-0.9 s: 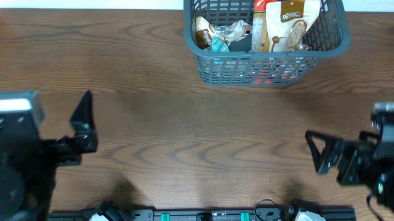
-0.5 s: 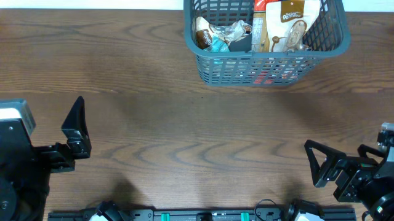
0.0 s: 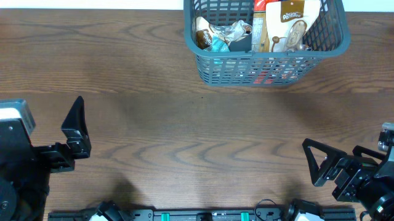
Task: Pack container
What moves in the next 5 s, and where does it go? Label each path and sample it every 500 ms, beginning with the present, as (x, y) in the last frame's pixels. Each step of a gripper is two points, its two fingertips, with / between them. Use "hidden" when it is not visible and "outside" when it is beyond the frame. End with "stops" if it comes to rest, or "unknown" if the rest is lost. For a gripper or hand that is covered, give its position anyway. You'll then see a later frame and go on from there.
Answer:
robot's left gripper: (8, 105)/(73, 101) (8, 105)/(73, 101) (8, 106)/(72, 101) (8, 106)/(72, 101) (8, 106)/(72, 101) (8, 106)/(72, 101) (8, 106)/(72, 101) (7, 106)/(72, 101) (8, 106)/(72, 101) (3, 116)/(66, 108) (50, 87)/(106, 94)
robot's right gripper: (313, 140)/(352, 147) (325, 137)/(373, 142) (299, 109)/(343, 102) (276, 122)/(311, 115) (272, 127)/(306, 120) (272, 127)/(306, 121) (281, 123)/(314, 123) stops

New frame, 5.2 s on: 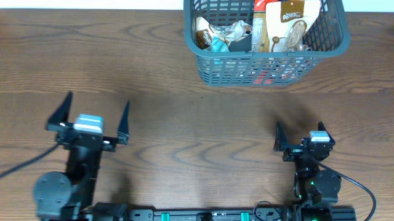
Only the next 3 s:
robot's left gripper: (74, 94)/(121, 102) (82, 116)/(123, 119) (90, 118)/(128, 121) (98, 125)/(133, 128) stops

